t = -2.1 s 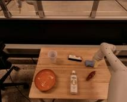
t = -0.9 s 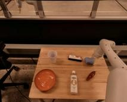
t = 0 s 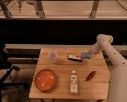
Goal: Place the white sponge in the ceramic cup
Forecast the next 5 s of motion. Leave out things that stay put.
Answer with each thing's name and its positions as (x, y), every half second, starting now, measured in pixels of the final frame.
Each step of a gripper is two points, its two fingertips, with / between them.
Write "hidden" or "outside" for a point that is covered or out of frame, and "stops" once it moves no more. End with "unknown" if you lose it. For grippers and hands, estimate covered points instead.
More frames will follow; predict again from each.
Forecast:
blue sponge: (87, 55) (84, 55) (80, 53) (76, 50) (71, 48) (67, 47) (65, 45) (63, 45) (61, 44) (59, 44) (57, 44)
robot's right gripper: (90, 57)/(88, 54) (87, 54)/(86, 53) (83, 52)/(82, 52) (77, 50)/(77, 49) (75, 48)/(75, 47) (70, 45)/(70, 44) (68, 44)/(67, 43) (65, 43)/(65, 43) (63, 43)/(63, 42) (62, 42)/(62, 42) (61, 42)/(60, 41)

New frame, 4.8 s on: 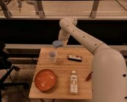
blue sponge: (58, 44) (57, 43) (55, 43) (55, 43) (54, 43) (54, 43) (54, 43) (54, 44) (54, 44) (54, 45) (54, 46)
robot's right gripper: (61, 42)/(61, 41) (60, 42)/(59, 41) (59, 41)/(58, 41) (58, 41)/(57, 41) (57, 42)/(57, 41) (57, 42)/(56, 41) (58, 44)/(56, 40) (58, 44)/(56, 41) (57, 44)/(57, 42) (57, 45)/(56, 43) (58, 47)/(56, 42)

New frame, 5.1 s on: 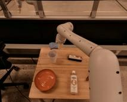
blue sponge: (54, 46) (54, 46) (54, 47) (54, 48) stops
robot's right gripper: (58, 48)/(56, 42) (58, 47)/(56, 44) (57, 47)/(56, 45) (58, 50)/(55, 43) (58, 50)/(56, 44) (58, 49)/(56, 46) (59, 51)/(56, 44) (59, 51)/(56, 44) (59, 51)/(56, 45) (59, 52)/(56, 44) (58, 50)/(57, 46)

